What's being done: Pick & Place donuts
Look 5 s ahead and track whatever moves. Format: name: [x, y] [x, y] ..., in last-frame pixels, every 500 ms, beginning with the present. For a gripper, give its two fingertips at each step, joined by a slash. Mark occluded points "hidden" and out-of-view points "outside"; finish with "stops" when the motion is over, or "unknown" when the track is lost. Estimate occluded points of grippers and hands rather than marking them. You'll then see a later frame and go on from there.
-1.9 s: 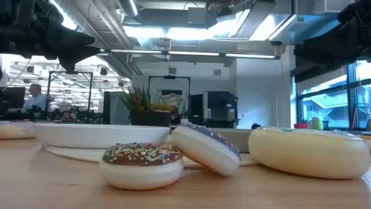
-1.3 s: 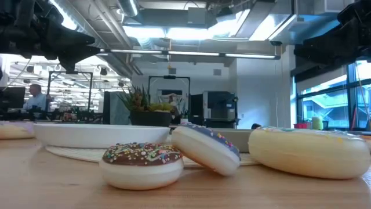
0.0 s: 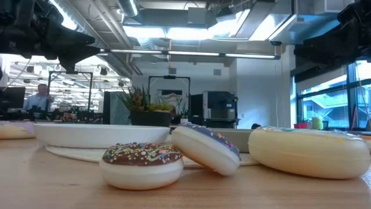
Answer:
robot's right gripper: [303, 43]/[294, 51] [303, 43]/[294, 51] [303, 43]/[294, 51] [303, 42]/[294, 52] [298, 46]/[292, 56] [293, 53]/[293, 61] [313, 83]/[321, 91] [339, 117]/[345, 118] [352, 130]/[357, 130] [351, 143]/[354, 142] [337, 133]/[337, 133]

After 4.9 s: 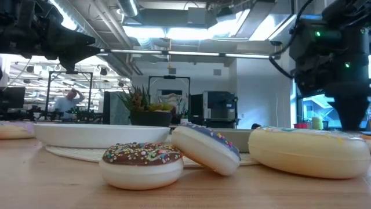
small brown-iced donut: hidden [265, 82] [253, 100] [241, 118] [235, 129] [236, 132] stops
small orange-iced donut: [365, 142] [365, 142] [365, 142] [365, 142] [365, 142] [365, 142] [365, 142] [365, 142] [360, 136] [298, 105] [253, 113]
robot's right gripper: [347, 139]/[348, 138] [260, 83]/[260, 85] [232, 112]/[232, 113] [232, 131]/[231, 131] [233, 131]/[231, 131] [232, 125]/[230, 126] [307, 99]/[302, 102] [361, 143]/[357, 142] [361, 147]/[359, 146] [281, 92]/[281, 93] [247, 122]/[247, 123]

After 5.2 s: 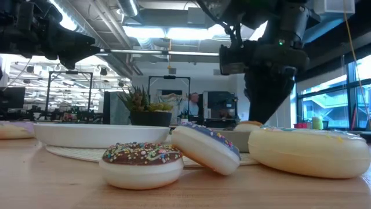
robot's left gripper: [100, 51]/[96, 43] [100, 51]/[95, 43] [100, 51]/[95, 43] [100, 51]/[95, 43] [100, 51]/[95, 42] [96, 71]/[94, 62] [58, 100]/[63, 99] [25, 113]/[29, 115] [21, 116]/[22, 119] [18, 121]/[19, 127] [17, 126]/[20, 133]
robot's right gripper: [250, 135]/[250, 135] [250, 136]/[250, 137] [248, 136]/[247, 137] [247, 128]/[245, 130] [277, 105]/[271, 108] [282, 73]/[282, 79] [279, 72]/[280, 77] [279, 78]/[280, 83] [279, 78]/[280, 83] [279, 81]/[279, 86] [283, 90]/[282, 94]

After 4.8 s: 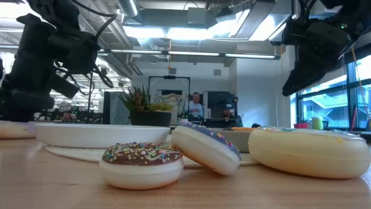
large lilac-iced donut: [13, 129] [13, 129] [14, 129] [64, 104] [105, 105] [109, 118] [109, 120] [105, 123] [102, 127] stops
robot's left gripper: [16, 125]/[19, 132] [20, 125]/[23, 132] [18, 127]/[19, 132] [61, 103]/[62, 103] [115, 104]/[115, 104] [110, 119]/[111, 119] [109, 119]/[111, 119] [99, 120]/[102, 119] [85, 92]/[89, 88] outside outside

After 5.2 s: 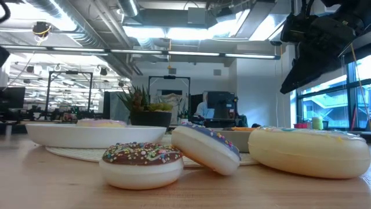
large green-iced donut: hidden hidden hidden hidden [37, 91] [54, 100] [77, 112] [99, 124] [106, 129] stops
robot's left gripper: outside outside outside outside [27, 91]/[27, 91] [101, 104]/[101, 104] [101, 128]/[103, 127] [99, 125]/[103, 122] [101, 104]/[109, 97] [128, 73]/[134, 68] [129, 71]/[135, 68]
robot's right gripper: [283, 87]/[281, 92] [281, 86]/[280, 91] [282, 86]/[280, 91] [282, 86]/[280, 91] [281, 86]/[280, 91] [282, 86]/[280, 91] [282, 86]/[280, 91] [282, 86]/[280, 91] [282, 86]/[280, 91] [308, 76]/[298, 86] outside

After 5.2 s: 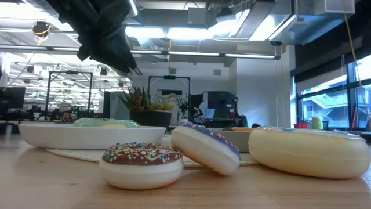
chocolate-striped donut: hidden hidden hidden hidden hidden hidden hidden [195, 44] [189, 39] [183, 33] [177, 29]
robot's left gripper: [130, 71]/[135, 68] [130, 70]/[135, 67] [130, 70]/[135, 67] [130, 70]/[135, 67] [130, 70]/[135, 67] [131, 69]/[136, 66] [140, 62]/[145, 57] [156, 42]/[160, 36] [161, 35]/[164, 28] [159, 38]/[167, 23] [160, 38]/[167, 24]
robot's right gripper: outside outside outside outside outside outside [244, 41]/[244, 42] [199, 44]/[200, 45] [188, 45]/[189, 46] [185, 38]/[186, 39] [179, 32]/[181, 34]

